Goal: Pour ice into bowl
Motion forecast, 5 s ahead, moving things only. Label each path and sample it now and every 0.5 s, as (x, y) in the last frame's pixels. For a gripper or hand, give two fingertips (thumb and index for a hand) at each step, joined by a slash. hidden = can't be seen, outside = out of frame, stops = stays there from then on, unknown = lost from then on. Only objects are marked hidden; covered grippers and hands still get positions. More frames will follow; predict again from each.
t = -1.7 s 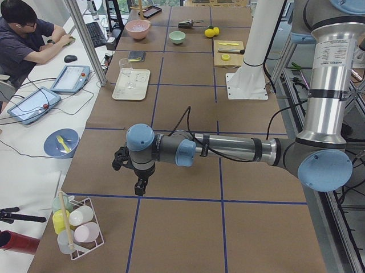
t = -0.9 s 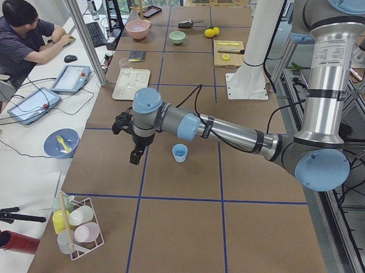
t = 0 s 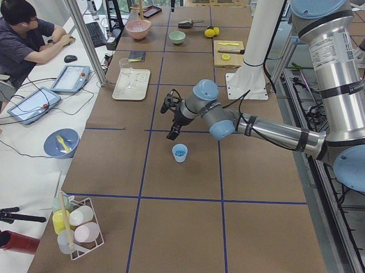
green bowl: (177, 38) (177, 38) (177, 38) (177, 38) (177, 37) (177, 35) (174, 36) (172, 44) (175, 59) (175, 71) (175, 81)
seated person's left hand: (49, 44)/(46, 46) (49, 44)/(46, 46) (49, 44)/(46, 46) (49, 44)/(46, 46) (49, 44)/(46, 46) (49, 44)/(46, 46) (49, 44)/(46, 46) (49, 44)/(46, 46) (49, 44)/(46, 46) (46, 47)/(44, 50) (41, 52)/(43, 55)
seated person's right hand: (70, 36)/(75, 39) (70, 36)/(75, 39) (70, 36)/(75, 39) (70, 36)/(75, 39) (70, 36)/(75, 39) (70, 36)/(75, 39) (70, 36)/(75, 39) (69, 36)/(75, 38) (69, 35)/(75, 38) (70, 43)/(76, 45) (71, 53)/(77, 56)
robot's left gripper: (168, 138)/(174, 123) (180, 141)/(185, 126) (183, 143)/(187, 127) (183, 143)/(187, 128) (184, 143)/(187, 128) (184, 143)/(187, 128) (192, 146)/(193, 132) (192, 156)/(192, 142) (187, 161)/(188, 147) (184, 159)/(185, 146) (184, 162)/(184, 148)
robot's right gripper: (174, 13)/(174, 10) (176, 26)/(177, 22) (178, 34)/(179, 29) (179, 36)/(180, 31) (180, 36)/(180, 34) (180, 34)/(180, 34) (175, 31)/(175, 31) (176, 43)/(176, 43) (180, 57)/(180, 57) (178, 70)/(179, 70) (179, 77)/(179, 77)

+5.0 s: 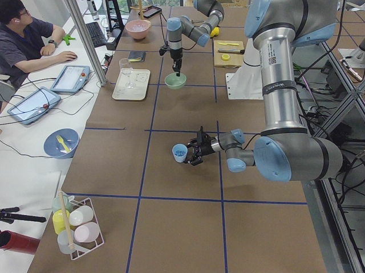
light blue cup: (180, 153) (179, 154) (179, 154) (178, 152) (177, 151) (175, 146) (173, 139) (171, 131) (171, 123) (169, 113) (170, 104)
green bowl: (175, 81) (177, 86) (180, 90) (182, 93) (185, 95) (185, 97) (184, 98) stops
seated person's left hand: (41, 52)/(43, 55) (41, 52)/(43, 55) (41, 52)/(43, 55) (41, 52)/(43, 55) (41, 52)/(43, 55) (48, 48)/(50, 52) (57, 44)/(61, 48) (67, 39)/(72, 43) stops
robot's left gripper: (184, 162)/(184, 148) (183, 165)/(183, 152) (180, 165)/(180, 151) (177, 160)/(177, 147) (173, 159)/(174, 147) (171, 156)/(172, 146) (168, 151)/(170, 142) (167, 138)/(169, 129) (167, 127)/(171, 120) (162, 115)/(166, 109) (165, 104)/(168, 100)
robot's right gripper: (179, 77)/(179, 77) (181, 82)/(181, 81) (184, 85)/(184, 85) (185, 89)/(186, 88) (188, 90)/(188, 90) (188, 92)/(188, 92) (184, 96)/(185, 94) (183, 93)/(186, 87) (183, 75)/(186, 70) (181, 65)/(184, 61) (179, 63)/(182, 59)

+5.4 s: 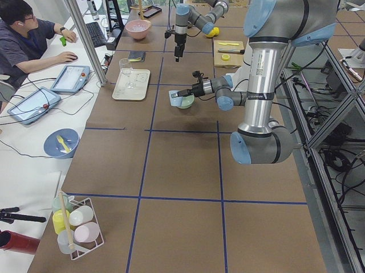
light blue cup: (176, 98) (178, 96) (181, 94) (182, 93) (181, 93) (181, 92) (179, 89) (176, 88) (167, 93) (161, 108) (157, 123)
robot's left gripper: (171, 97)/(174, 97) (174, 91)/(177, 96) (178, 88)/(181, 96) (178, 89)/(180, 98) (177, 87)/(179, 97) (177, 87)/(178, 97) (176, 83)/(178, 93) (172, 82)/(175, 91) (162, 88)/(168, 96) (150, 105)/(158, 109) (151, 123)/(159, 121)
robot's right gripper: (178, 63)/(182, 58) (178, 63)/(182, 58) (178, 63)/(182, 59) (178, 63)/(182, 59) (178, 63)/(182, 59) (178, 63)/(182, 59) (178, 63)/(182, 59) (179, 64)/(182, 60) (179, 69)/(182, 64) (180, 80)/(183, 75) (182, 93)/(185, 87)

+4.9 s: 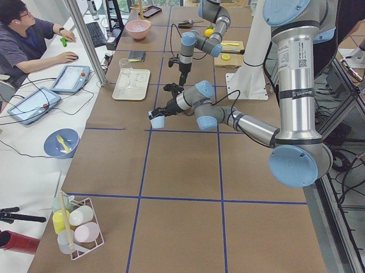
light blue cup: (157, 119) (157, 130) (157, 141) (158, 150) (166, 151) (171, 152) (174, 154) (175, 155) stops
green bowl: hidden hidden hidden (181, 95) (176, 76) (173, 62) (171, 54) (173, 50) (175, 47) (179, 42) (184, 36)
seated person's left hand: (66, 39)/(71, 43) (66, 39)/(71, 43) (66, 39)/(71, 43) (66, 39)/(71, 43) (66, 39)/(71, 43) (72, 36)/(78, 39) (87, 30)/(93, 29) (91, 28)/(97, 27) stops
robot's left gripper: (150, 118)/(158, 118) (153, 137)/(160, 131) (154, 147)/(159, 139) (153, 155)/(157, 146) (161, 157)/(163, 147) (168, 158)/(170, 148) (169, 158)/(171, 147) (170, 159)/(172, 145) (171, 150)/(175, 137) (162, 145)/(169, 133) (150, 150)/(160, 138)
robot's right gripper: (182, 91)/(185, 84) (183, 97)/(185, 91) (184, 97)/(185, 95) (183, 92)/(183, 92) (179, 72)/(179, 72) (176, 57)/(176, 57) (173, 51)/(174, 51) (173, 48)/(173, 48) (176, 45)/(176, 45) (181, 39)/(181, 39) (184, 34)/(184, 33)

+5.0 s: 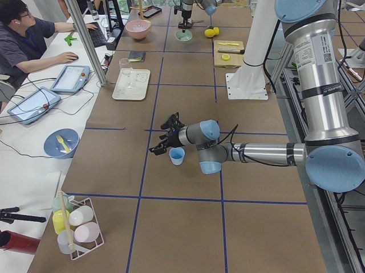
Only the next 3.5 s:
seated person's left hand: (90, 28)/(96, 28) (90, 28)/(97, 28) (91, 28)/(97, 27) (89, 29)/(95, 28) (87, 30)/(93, 30) (88, 33)/(95, 33) (86, 33)/(92, 34) (84, 33)/(90, 34)
robot's left gripper: (150, 150)/(160, 138) (149, 153)/(159, 142) (150, 157)/(160, 146) (144, 168)/(155, 155) (146, 183)/(157, 167) (157, 191)/(164, 173) (158, 196)/(163, 176) (158, 197)/(162, 176)
robot's right gripper: (184, 34)/(184, 33) (185, 32)/(185, 32) (183, 24)/(182, 20) (183, 12)/(181, 7) (186, 10)/(184, 5) stops

